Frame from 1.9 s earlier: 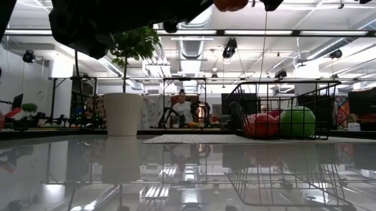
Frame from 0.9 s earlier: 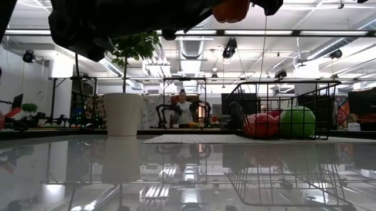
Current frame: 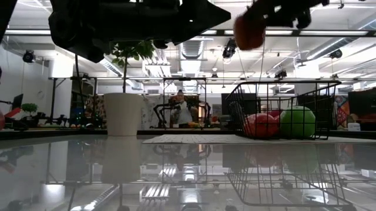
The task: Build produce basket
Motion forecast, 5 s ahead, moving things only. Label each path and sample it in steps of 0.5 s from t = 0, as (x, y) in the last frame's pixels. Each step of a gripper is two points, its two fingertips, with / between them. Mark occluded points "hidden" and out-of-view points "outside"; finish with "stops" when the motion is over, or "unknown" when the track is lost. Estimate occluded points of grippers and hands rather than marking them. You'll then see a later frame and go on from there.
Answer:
orange bell pepper: (249, 33) (263, 84) (265, 97) (266, 102) (267, 104) (270, 109) stops
green apple: (297, 122) (297, 122) (297, 122) (297, 122) (298, 122) (302, 122) (302, 122) (303, 122) (304, 122) (304, 122) (308, 122)
robot's left gripper: (208, 26)/(227, 17) (207, 25)/(227, 16) (205, 21)/(225, 12) (204, 23)/(224, 15) (204, 23)/(224, 15) (204, 22)/(224, 14) (197, 14)/(215, 5) (175, 17)/(189, 10) stops
robot's right gripper: (244, 17)/(256, 24) (256, 70)/(271, 75) (258, 86)/(273, 89) (257, 92)/(273, 94) (256, 92)/(275, 94) (254, 78)/(269, 80) (255, 70)/(256, 71) (256, 91)/(256, 91) (266, 93)/(266, 93) (259, 90)/(259, 90) (268, 97)/(268, 97)

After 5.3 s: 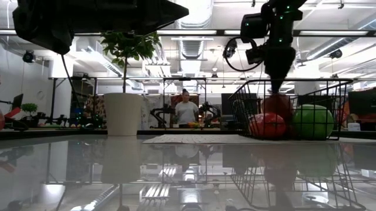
orange bell pepper: (277, 109) (279, 115) (280, 118) stops
robot's left gripper: (173, 19)/(187, 12) (172, 21)/(186, 14) (172, 21)/(186, 14) (176, 22)/(189, 11) (162, 74)/(178, 63) (86, 92)/(111, 80) outside/(38, 75) (2, 72)/(49, 71) outside/(39, 75) outside outside
robot's right gripper: (274, 95)/(274, 95) (282, 100)/(282, 100) (280, 99)/(280, 99) (277, 70)/(277, 71) (274, 38)/(274, 38) (261, 35)/(260, 35) (257, 44)/(257, 44) (257, 46)/(257, 46) (258, 47)/(258, 47) stops

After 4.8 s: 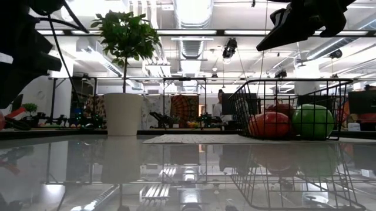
dark red pomegranate: (1, 121) (1, 122) (31, 107) (128, 46) (180, 10) (191, 7) (210, 9) (230, 17) (231, 15) (232, 12) (233, 8)
robot's left gripper: outside outside (13, 102)/(47, 107) (137, 42)/(151, 33) outside (184, 3)/outside (199, 5)/outside (218, 15)/(231, 8) (219, 13)/(231, 5) (220, 11)/(231, 3) (222, 5)/outside
robot's right gripper: (259, 49)/(258, 49) (259, 49)/(258, 49) (259, 50)/(259, 50) (252, 38)/(252, 38) (255, 5)/(254, 5) outside outside/(216, 0) outside outside outside/(237, 4) outside/(234, 3)

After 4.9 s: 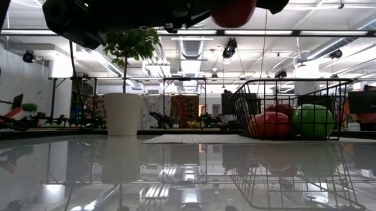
dark red pomegranate: (233, 8) (233, 8) (231, 9) (234, 17) (245, 53) (258, 83) (254, 95) (254, 98) (253, 101) stops
robot's left gripper: (222, 5)/outside (222, 6)/outside (221, 9)/outside (206, 31)/(224, 27) (205, 35)/(222, 33) stops
robot's right gripper: outside/(234, 4) outside/(234, 1) outside/(234, 3) outside/(236, 11) (241, 39)/(251, 48) (252, 72)/(265, 77) (247, 85)/(262, 90) (246, 96)/(261, 98) (244, 98)/(262, 100) (245, 90)/(263, 95) (250, 85)/(267, 90)

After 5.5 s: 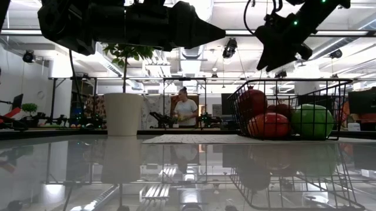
robot's right gripper: (258, 69)/(266, 71) (254, 71)/(254, 71) (250, 88)/(250, 88) (250, 90)/(250, 90) (252, 92)/(252, 92) (253, 85)/(253, 85) (260, 65)/(260, 65) (297, 29)/(297, 30) outside outside outside

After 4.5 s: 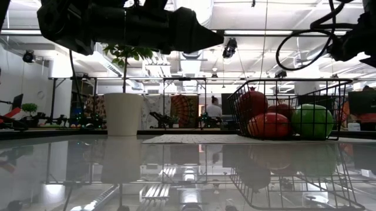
light green cucumber: hidden hidden hidden hidden (372, 97) (330, 46) (281, 42) (274, 57) (277, 83) (277, 97) (275, 104)
robot's left gripper: (203, 40)/(221, 40) (203, 39)/(221, 40) (203, 39)/(221, 39) (203, 39)/(221, 39) (202, 29)/(220, 27) (195, 7)/(212, 3) outside outside stops
robot's right gripper: outside outside outside outside outside (322, 21)/(319, 34) (287, 43)/(282, 46) (281, 59)/(273, 59) (284, 84)/(275, 84) (285, 99)/(276, 98) (278, 95)/(268, 94)

